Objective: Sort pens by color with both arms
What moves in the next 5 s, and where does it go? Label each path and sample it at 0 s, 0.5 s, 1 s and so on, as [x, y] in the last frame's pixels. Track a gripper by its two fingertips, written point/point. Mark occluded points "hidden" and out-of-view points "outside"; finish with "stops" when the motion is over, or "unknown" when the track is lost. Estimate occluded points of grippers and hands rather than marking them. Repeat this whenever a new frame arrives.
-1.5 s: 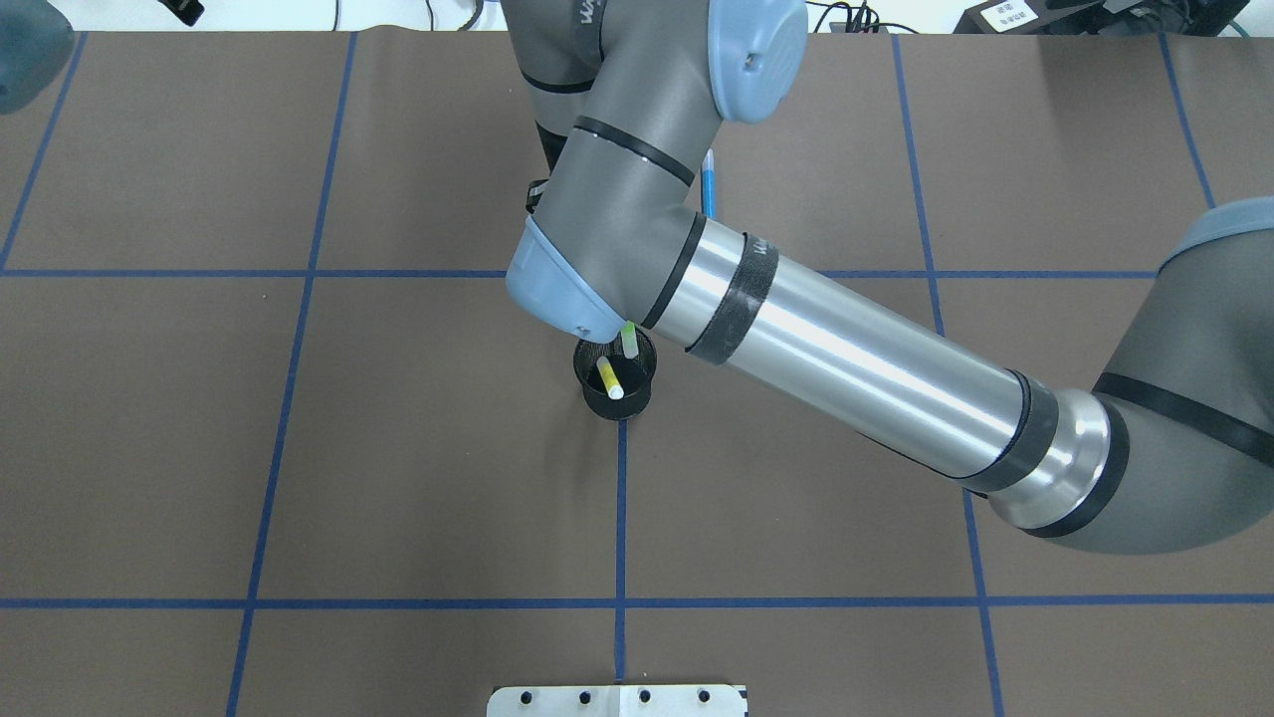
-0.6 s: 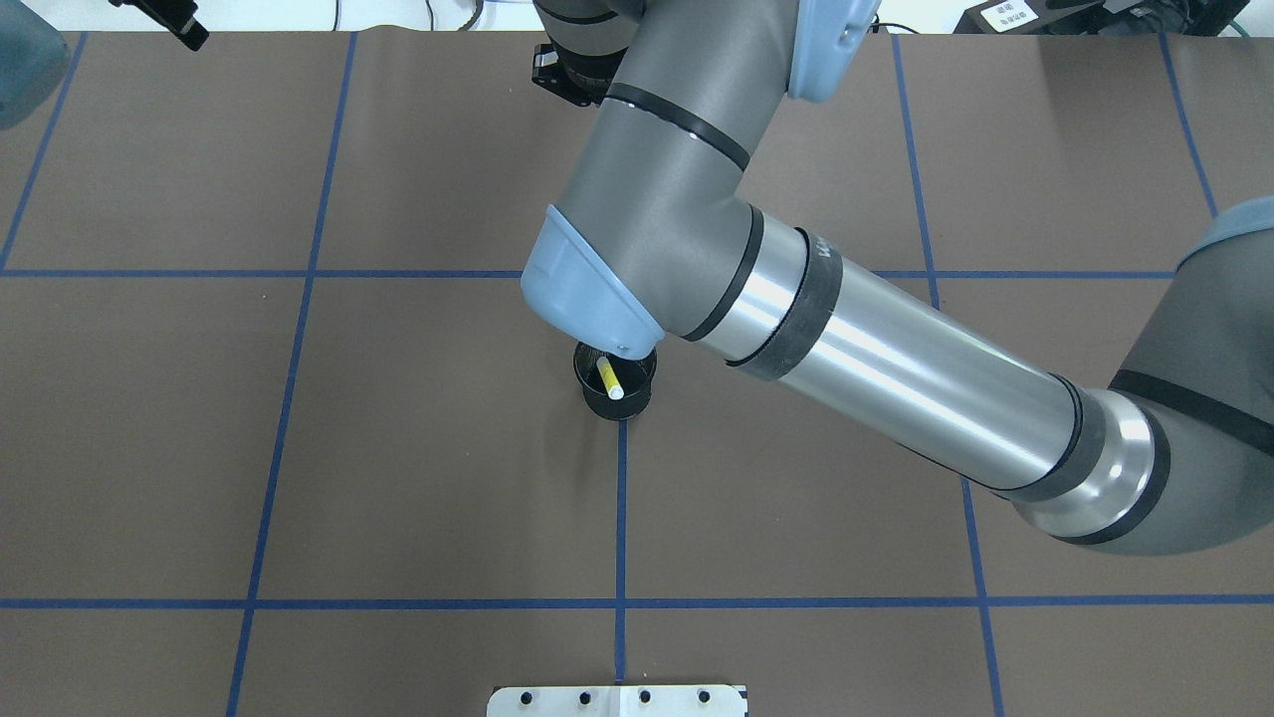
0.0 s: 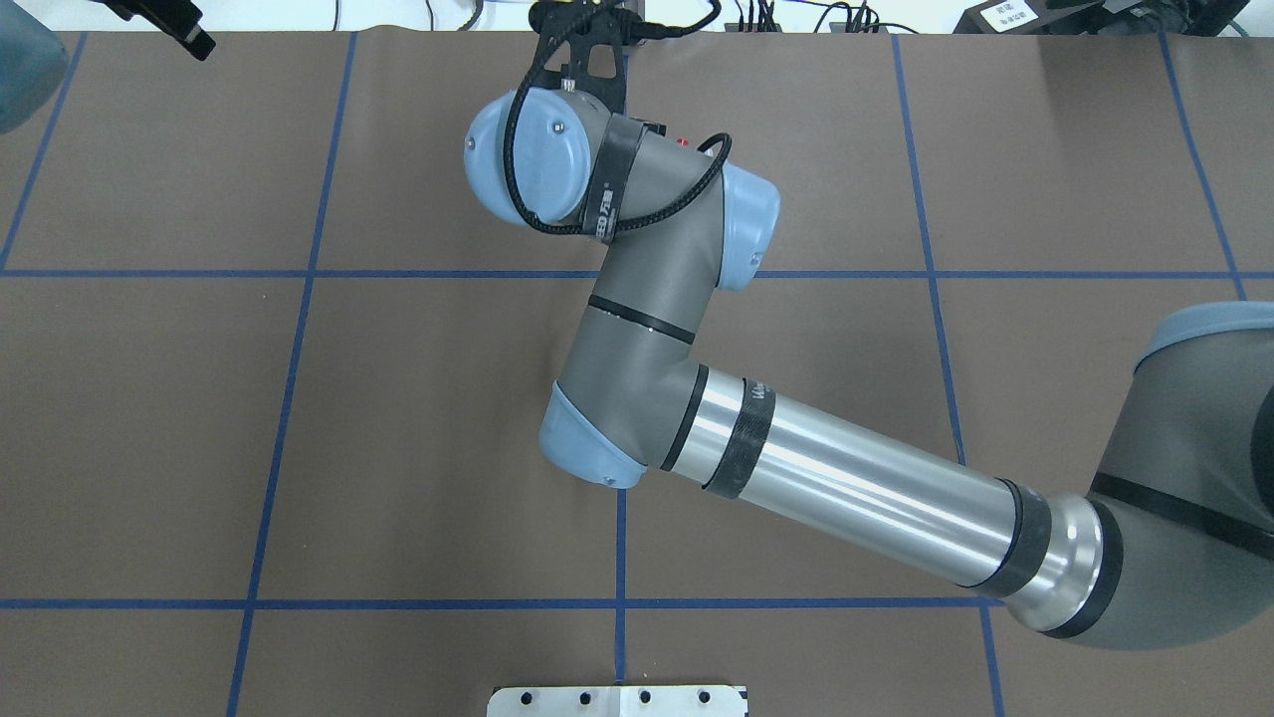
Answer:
robot's left gripper: [138, 15]/[207, 53] [136, 19]/[205, 56] [136, 21]/[204, 57] [135, 21]/[204, 58] [136, 20]/[205, 56] [150, 25]/[228, 51] [234, 82]/[315, 98] [357, 159]/[449, 164] [489, 267]/[581, 267] [554, 361]/[635, 361] [571, 381]/[628, 382]
robot's right gripper: [603, 124]/[618, 126] [613, 120]/[627, 123] [612, 121]/[625, 124] [599, 137]/[619, 141] [555, 128]/[624, 141] [553, 88]/[628, 103] [616, 49]/[693, 66] [740, 38]/[822, 46] [867, 60]/[949, 55] [928, 76]/[1007, 61] [934, 77]/[1013, 60]

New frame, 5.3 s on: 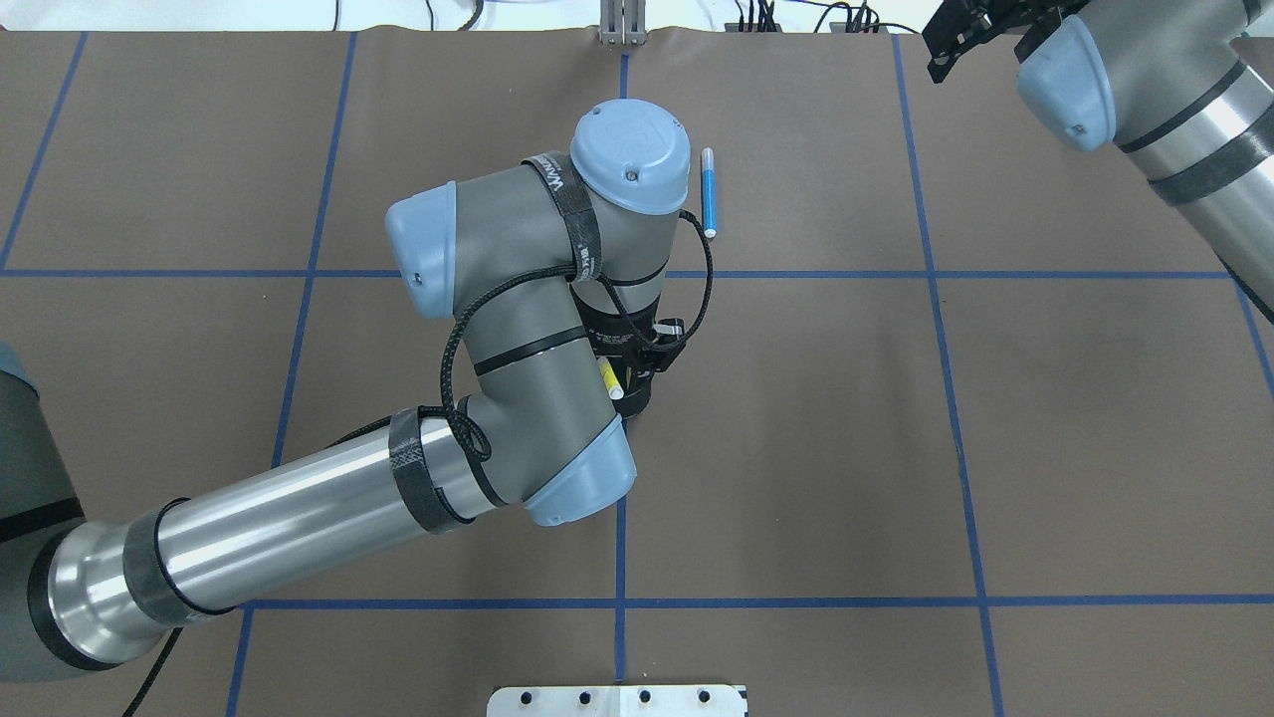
robot's left gripper: [577, 382]/[629, 382] [588, 397]/[630, 398] [593, 405]/[632, 406] [605, 403]/[630, 404] [612, 400]/[630, 401] [608, 390]/[638, 391] stops

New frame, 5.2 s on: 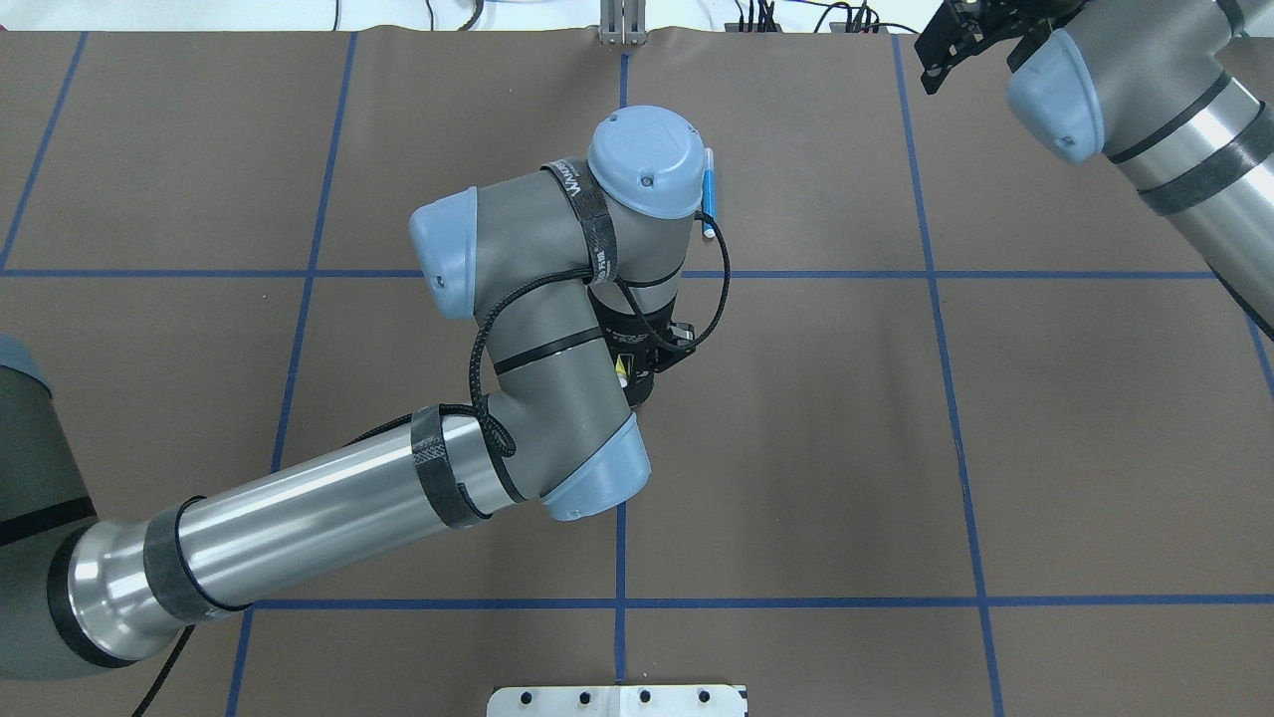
yellow marker: [619, 368] [622, 360] [615, 338] [602, 307] [576, 260] [579, 196] [573, 187] [565, 181] [558, 174] stops
robot's left gripper: [611, 380]/[631, 381] [616, 377]/[631, 377] [615, 351]/[632, 351] [597, 315]/[615, 315] [570, 271]/[588, 271] [563, 232]/[578, 232] [559, 200]/[572, 200] [543, 195]/[555, 196] [532, 195]/[566, 199] [517, 188]/[580, 194] [439, 169]/[507, 182]
robot's right gripper: [928, 88]/[1007, 71] [927, 88]/[1006, 70] [926, 87]/[1006, 69] [927, 87]/[1006, 69] [926, 89]/[1005, 72] [924, 96]/[1003, 78] [924, 98]/[1002, 81] [924, 100]/[1002, 83] [923, 101]/[1001, 84] [934, 106]/[1010, 89] [1030, 122]/[1103, 101]

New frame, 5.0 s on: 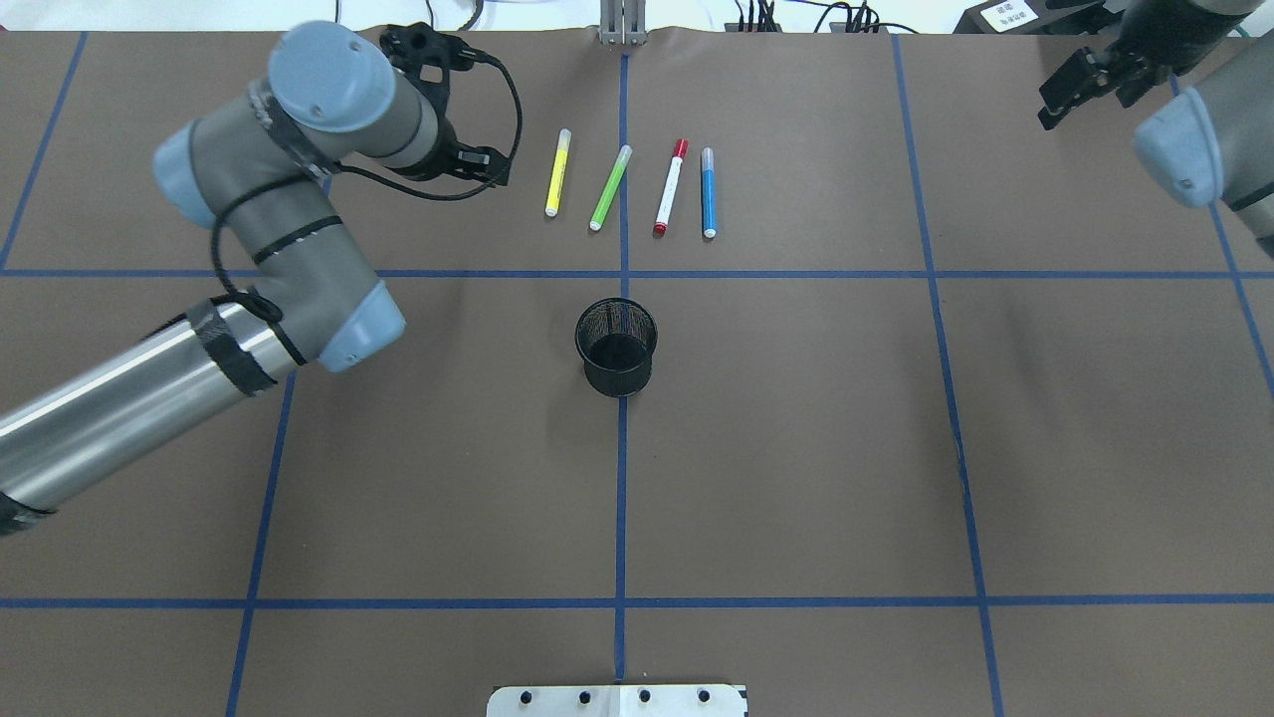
robot's left gripper: [422, 164]/[492, 179] [205, 116]/[279, 144] outside/[12, 115] outside outside outside outside stops
robot's right gripper: [1045, 123]/[1118, 102] [1222, 148]/outside outside outside outside outside outside outside outside outside outside

